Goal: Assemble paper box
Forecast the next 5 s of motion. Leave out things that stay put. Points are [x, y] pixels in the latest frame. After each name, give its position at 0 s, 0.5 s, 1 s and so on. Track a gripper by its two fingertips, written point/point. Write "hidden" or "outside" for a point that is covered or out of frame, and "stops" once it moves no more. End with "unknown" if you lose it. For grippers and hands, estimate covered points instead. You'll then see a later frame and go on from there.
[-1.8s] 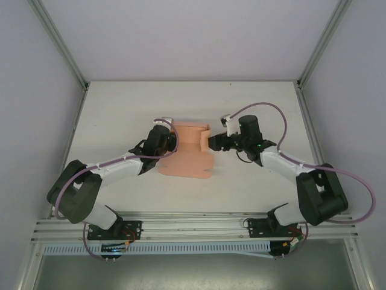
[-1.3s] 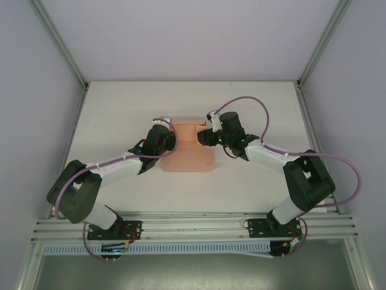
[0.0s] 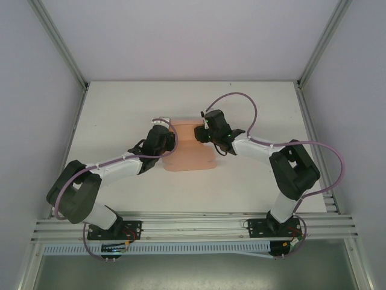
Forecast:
robot's right gripper: [197, 130]/[202, 128] [199, 135]/[205, 133] [202, 135]/[206, 134] [205, 134]/[206, 134] [207, 132]/[208, 132] [205, 137]/[211, 136] [191, 137]/[204, 131] [202, 132]/[216, 129] [204, 128]/[212, 127] [206, 129]/[206, 129] [206, 130]/[206, 130]

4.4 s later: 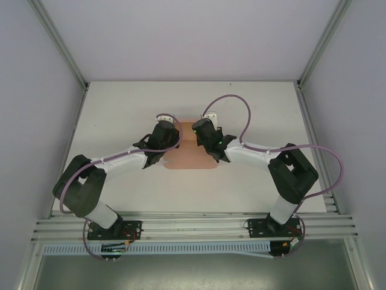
salmon-pink paper box: [191, 145] [188, 144] [186, 143] [187, 145] [190, 147] [209, 158] [214, 157] [212, 151] [211, 147] [209, 145] [203, 145]
robot's left gripper: [172, 130]/[173, 130] [173, 127]/[174, 127] [172, 126]/[172, 127] [173, 128]/[176, 129] [172, 127]/[191, 132] [148, 121]/[169, 122] [142, 135]/[160, 132] [142, 139]/[160, 136] [147, 140]/[165, 138] [150, 137]/[167, 136] [158, 137]/[173, 137]
robot's right gripper: [206, 129]/[206, 129] [206, 130]/[207, 130] [204, 131]/[205, 131] [205, 131]/[206, 131] [206, 130]/[206, 130] [212, 136]/[213, 136] [202, 133]/[202, 132] [197, 141]/[193, 131] [216, 121]/[238, 110] [224, 144]/[229, 143] [218, 135]/[218, 135]

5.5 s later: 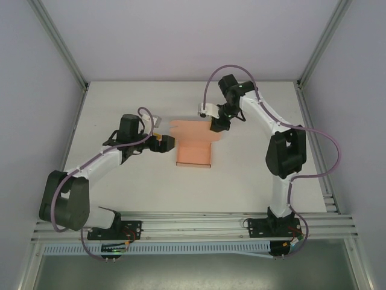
salmon-pink paper box: [195, 143] [195, 143] [195, 143] [195, 143] [196, 143] [196, 139] [195, 130] [195, 129] [195, 129] [195, 131] [192, 138]
robot's left gripper: [161, 136]/[175, 140] [160, 122]/[173, 131] [169, 120]/[175, 130] [172, 122]/[176, 130] [174, 126]/[176, 131] [178, 129]/[178, 129] [176, 121]/[176, 121] [179, 112]/[179, 112] [181, 117]/[181, 117] [182, 118]/[182, 118] [180, 130]/[180, 130]
robot's right gripper: [209, 128]/[209, 126] [217, 138]/[217, 128] [217, 136]/[217, 127] [217, 134]/[217, 128] [215, 134]/[216, 130] [216, 132]/[216, 131] [213, 119]/[213, 119] [210, 118]/[210, 118] [210, 119]/[210, 119] [209, 124]/[209, 124] [209, 133]/[209, 133]

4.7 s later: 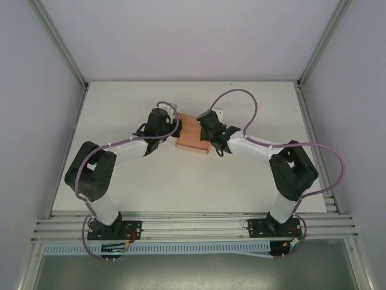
salmon-pink paper box: [194, 133] [191, 141] [189, 144] [187, 146] [188, 147] [185, 147] [185, 150] [185, 153] stops
robot's left gripper: [182, 122]/[182, 122] [180, 132]/[180, 132] [179, 140]/[181, 141] [175, 152]/[181, 153] [159, 135]/[175, 135] [163, 135]/[176, 131] [169, 144]/[177, 142] [171, 145]/[177, 143] [171, 146]/[176, 144] stops
robot's right gripper: [208, 128]/[209, 128] [208, 136]/[208, 135] [208, 138]/[209, 138] [205, 141]/[205, 141] [204, 143]/[205, 143] [203, 144]/[203, 143] [200, 153]/[205, 151] [202, 167]/[215, 159] [203, 153]/[220, 149] [199, 156]/[207, 154] [203, 151]/[217, 152]

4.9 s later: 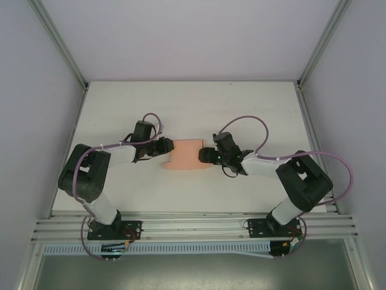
salmon-pink paper box: [187, 155] [186, 157] [185, 157] [183, 156] [200, 142] [218, 135] [224, 138] [225, 137] [225, 135] [214, 146] [203, 152]
robot's left gripper: [171, 147]/[174, 146] [171, 148]/[172, 148] [170, 149]/[171, 149] [168, 149]/[170, 147] [175, 117]/[188, 132] [202, 124]/[208, 147] [212, 129]/[214, 152] [210, 127]/[212, 143] [210, 131]/[211, 142] [201, 142]/[203, 151] [187, 153]/[190, 161]
robot's right gripper: [200, 153]/[213, 153] [202, 151]/[214, 154] [194, 150]/[203, 155] [193, 149]/[197, 152] [208, 135]/[212, 139] [231, 131]/[234, 137] [234, 135]/[237, 142] [236, 135]/[238, 142] [234, 127]/[240, 147] [247, 111]/[259, 120] [223, 134]/[232, 121]

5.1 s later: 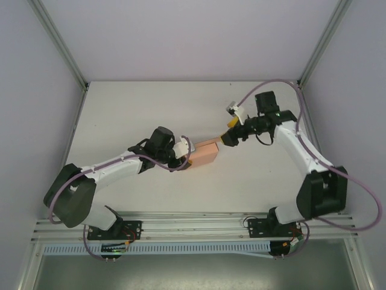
salmon-pink paper box: [201, 153] [204, 152] [204, 152] [203, 149] [204, 149] [203, 148] [202, 146] stops
robot's left gripper: [188, 153]/[191, 161] [190, 152]/[193, 160] [191, 151]/[194, 159] [189, 150]/[192, 157] [189, 149]/[192, 157] [190, 148]/[193, 156] [188, 146]/[192, 154] [187, 144]/[189, 152] stops
robot's right gripper: [219, 137]/[227, 124] [219, 146]/[222, 138] [220, 140]/[221, 139] [216, 136]/[216, 136] stops

